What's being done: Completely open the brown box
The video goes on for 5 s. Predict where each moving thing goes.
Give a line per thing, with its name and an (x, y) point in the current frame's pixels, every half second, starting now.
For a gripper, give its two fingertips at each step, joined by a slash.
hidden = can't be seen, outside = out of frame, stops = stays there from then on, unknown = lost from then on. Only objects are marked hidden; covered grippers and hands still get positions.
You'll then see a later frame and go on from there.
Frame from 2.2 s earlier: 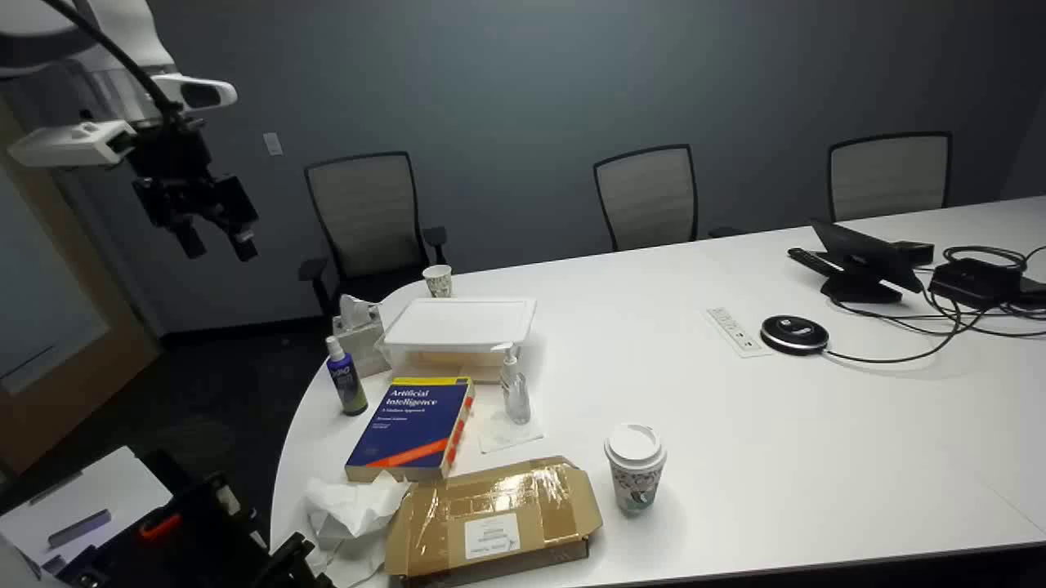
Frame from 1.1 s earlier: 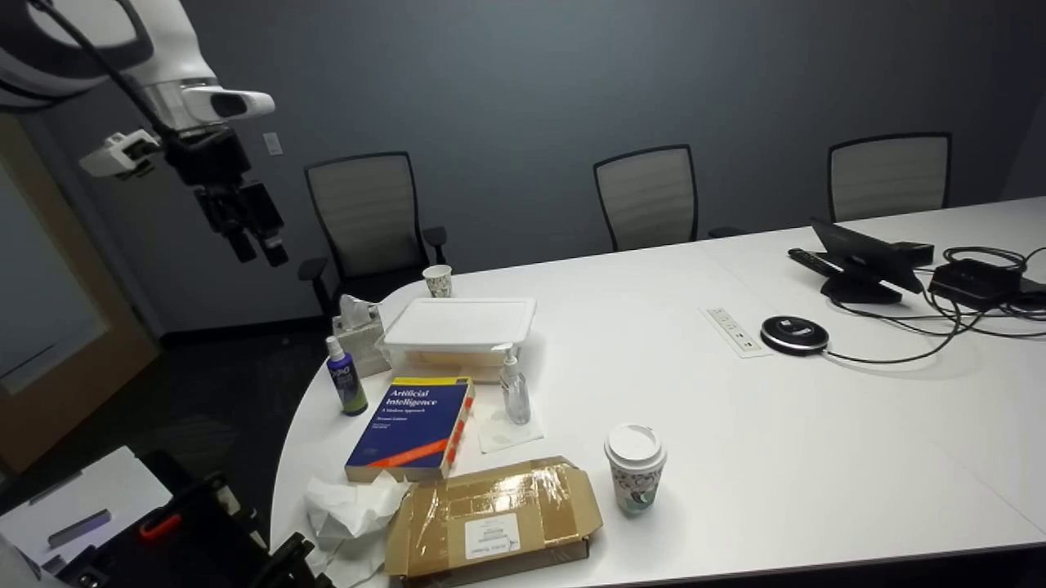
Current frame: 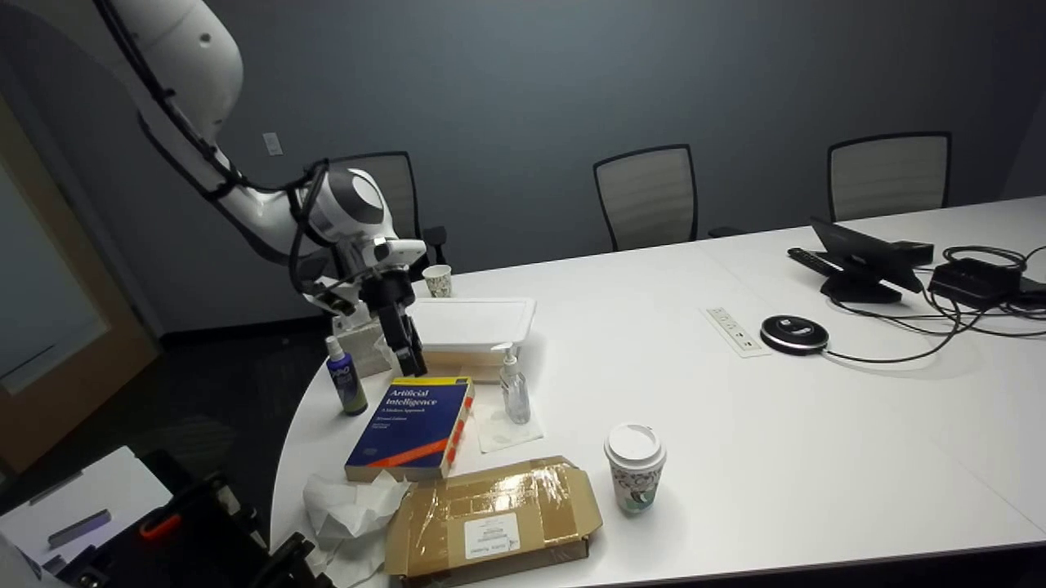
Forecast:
brown cardboard box: (494, 521) (494, 521) (494, 521) (494, 521) (493, 522) (493, 523) (492, 524) (496, 510) (500, 495) (494, 493) (487, 492)
gripper: (413, 373)/(421, 374) (416, 421)/(430, 423) (440, 443)/(454, 444) (453, 464)/(468, 464) (451, 480)/(467, 479) (453, 490)/(464, 489) (462, 483)/(464, 483) (473, 461)/(473, 461) (470, 442)/(470, 442) (458, 445)/(459, 445) (447, 438)/(448, 437)

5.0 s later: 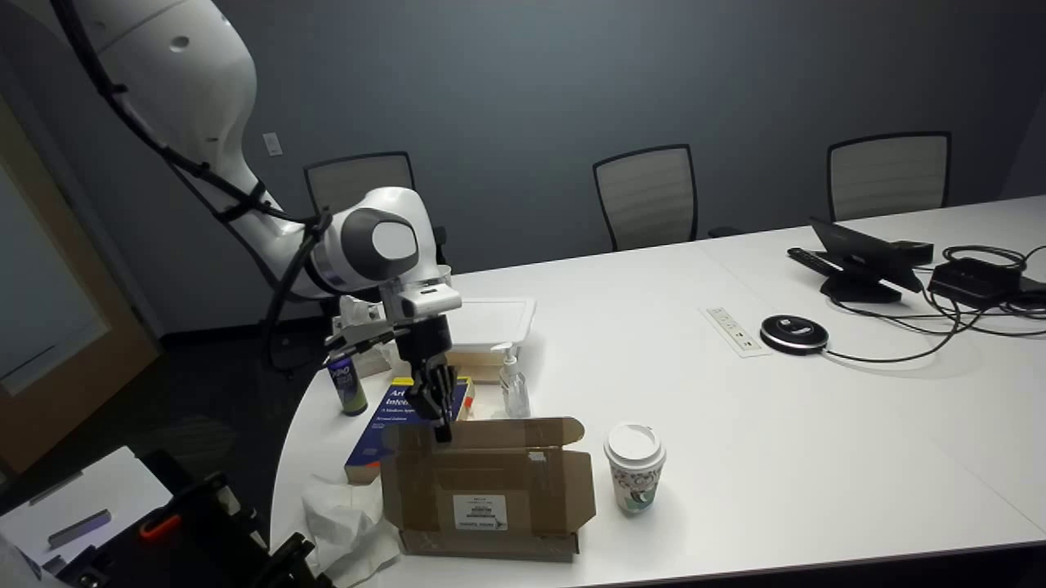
brown cardboard box: (487, 492) (484, 498) (481, 503) (484, 503) (489, 506) (494, 508) (498, 504) (502, 500) (505, 504) (506, 514) (508, 516)
gripper: (447, 438)/(448, 437) (437, 445)/(438, 444) (433, 456)/(434, 455) (432, 460)/(433, 458) (439, 459)/(440, 456) (441, 477)/(442, 474) (444, 482)/(445, 480) (446, 475)/(447, 473) (448, 469)/(448, 466) (446, 477)/(451, 452) (438, 484)/(448, 425)

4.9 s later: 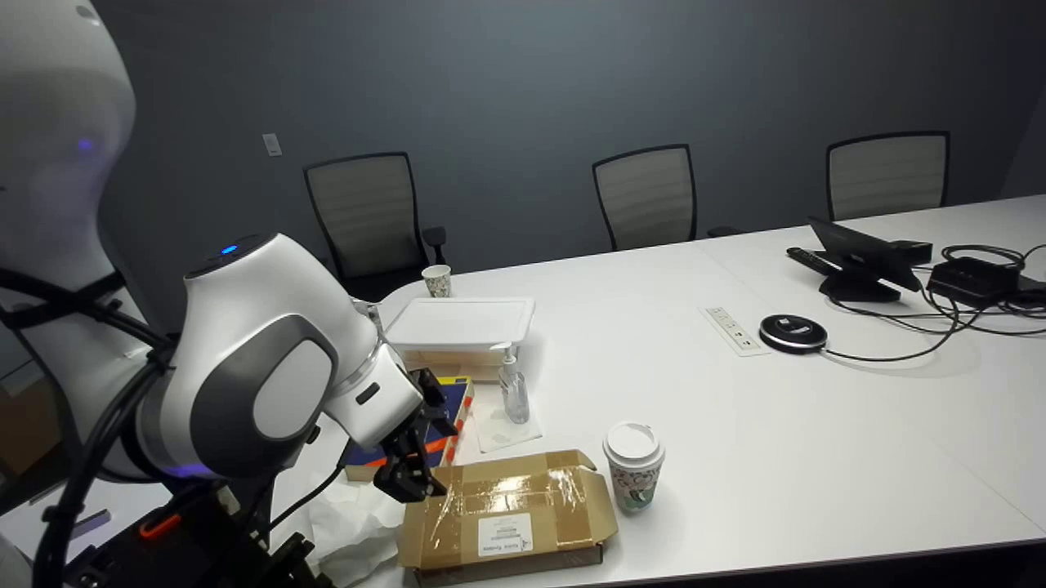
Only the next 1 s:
gripper: (441, 486)/(450, 434) (415, 476)/(426, 420) (378, 465)/(391, 420)

